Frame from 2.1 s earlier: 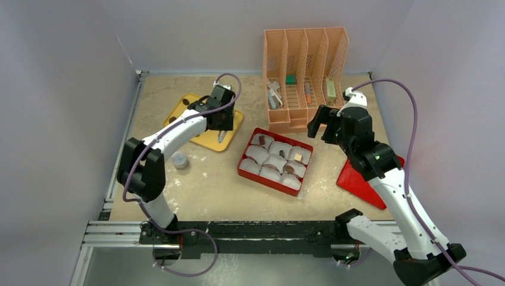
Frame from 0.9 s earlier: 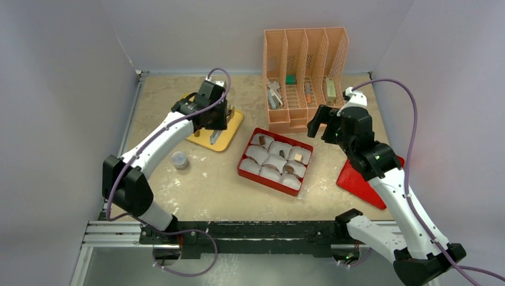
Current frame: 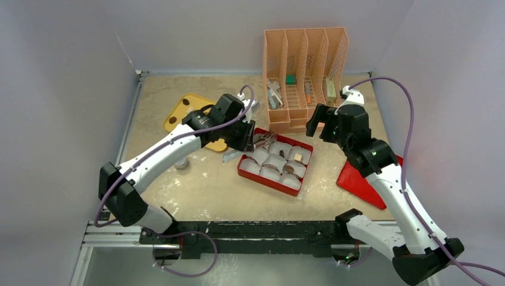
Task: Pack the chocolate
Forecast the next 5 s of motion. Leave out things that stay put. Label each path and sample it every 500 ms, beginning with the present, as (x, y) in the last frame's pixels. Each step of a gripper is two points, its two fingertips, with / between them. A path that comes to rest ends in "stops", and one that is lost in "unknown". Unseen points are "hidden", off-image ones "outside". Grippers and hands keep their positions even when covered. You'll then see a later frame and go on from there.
metal tongs: (249, 147) (253, 156) (255, 161) (254, 162) (252, 157) (243, 143) (224, 130) (212, 124) (212, 126) (213, 130) (213, 130)
small dark chocolate: (271, 138) (276, 148) (277, 156) (275, 159) stops
robot's left gripper: (248, 148)/(253, 150) (253, 160)/(258, 162) (253, 162)/(258, 165) (251, 164)/(257, 167) (249, 159)/(255, 163) (245, 145)/(252, 148) (217, 126)/(224, 127) (207, 126)/(214, 126) (208, 127)/(216, 127) stops

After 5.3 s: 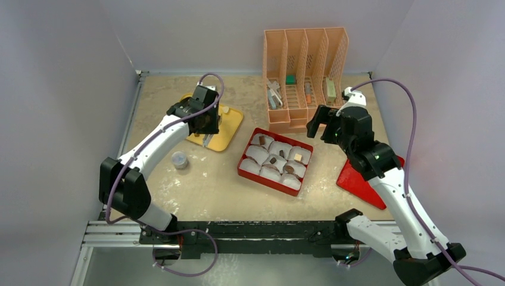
metal tongs: (213, 130) (221, 134) (237, 145) (242, 153) (240, 155) (240, 156) (240, 156) (234, 152) (221, 141) (208, 130) (204, 132)
dark rectangular chocolate: hidden (233, 123) (254, 137) (260, 146) (258, 151) (257, 152) stops
robot's left gripper: (210, 131)/(216, 131) (218, 134)/(224, 134) (241, 149)/(247, 151) (239, 154)/(245, 156) (238, 156)/(244, 158) (238, 156)/(243, 158) (237, 156)/(243, 159) (237, 153)/(243, 156) (231, 137)/(238, 139) (205, 130)/(212, 130) (199, 136)/(208, 136)

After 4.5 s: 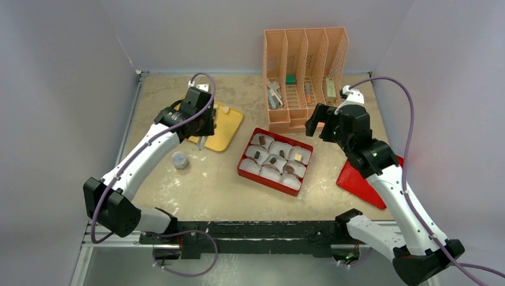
metal tongs: (207, 130) (203, 132) (205, 133) (206, 133) (206, 134) (207, 136) (214, 137) (230, 139) (250, 151) (269, 164) (271, 175)
brown rectangular chocolate: hidden hidden hidden hidden hidden hidden (225, 126) (248, 126) (274, 140) (296, 156) (296, 169)
robot's left gripper: (204, 130)/(212, 130) (199, 136)/(208, 135) (202, 136)/(211, 135) (201, 136)/(211, 135) (202, 137)/(210, 136) (203, 137)/(211, 136) (204, 135)/(212, 134) (220, 135)/(227, 136) (248, 150)/(254, 153) (266, 165)/(272, 169) (268, 176)/(274, 180)

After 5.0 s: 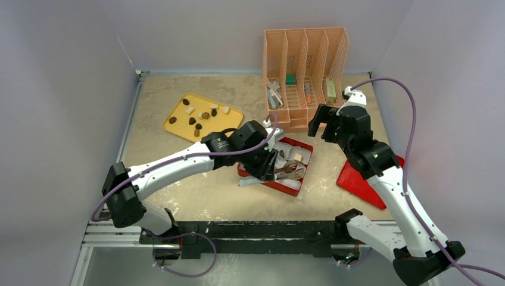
metal tongs: (271, 175) (271, 179) (269, 181) (268, 181) (268, 176) (250, 154) (227, 128) (217, 127) (220, 129) stops
brown rectangular chocolate: (296, 169) (293, 175) (291, 177) (289, 181) stops
robot's left gripper: (267, 176)/(274, 180) (266, 179)/(273, 183) (265, 180)/(271, 184) (264, 179)/(271, 184) (263, 177)/(270, 182) (260, 158)/(267, 161) (220, 125)/(228, 125) (214, 128)/(221, 128) (218, 131)/(225, 131) stops

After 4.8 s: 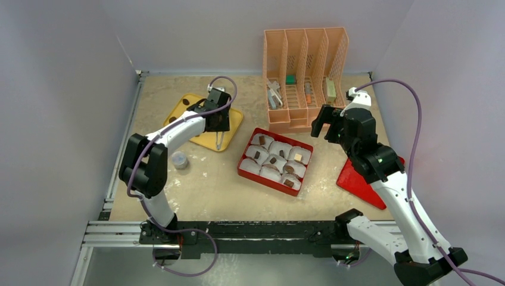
metal tongs: (220, 131) (219, 130) (219, 131) (222, 135) (233, 143) (245, 156) (250, 165) (249, 172) (247, 176) stops
white chocolate: hidden hidden hidden (232, 120) (251, 131) (269, 147) (275, 158) (273, 166) (271, 171) stops
robot's left gripper: (217, 129)/(225, 128) (218, 130)/(225, 130) (214, 130)/(221, 129) (216, 136)/(223, 137) (237, 146)/(244, 148) (243, 158)/(249, 161) (247, 166)/(253, 170) (244, 173)/(250, 176) stops

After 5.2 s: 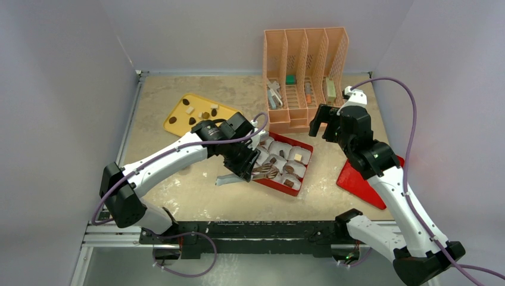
metal tongs: (247, 175) (247, 164) (227, 139) (201, 131) (200, 127) (200, 131) (201, 132) (201, 131) (201, 131) (210, 136) (219, 141)
round caramel chocolate: (205, 115) (205, 115) hidden hidden hidden hidden hidden hidden hidden hidden (237, 127)
robot's left gripper: (243, 176)/(250, 180) (243, 165)/(250, 169) (223, 138)/(230, 140) (198, 135)/(206, 134) (198, 132)/(206, 131) (198, 131)/(206, 130) (199, 132)/(206, 131) (200, 132)/(206, 131) (198, 132)/(205, 131) (200, 130)/(206, 129) (217, 141)/(223, 142)

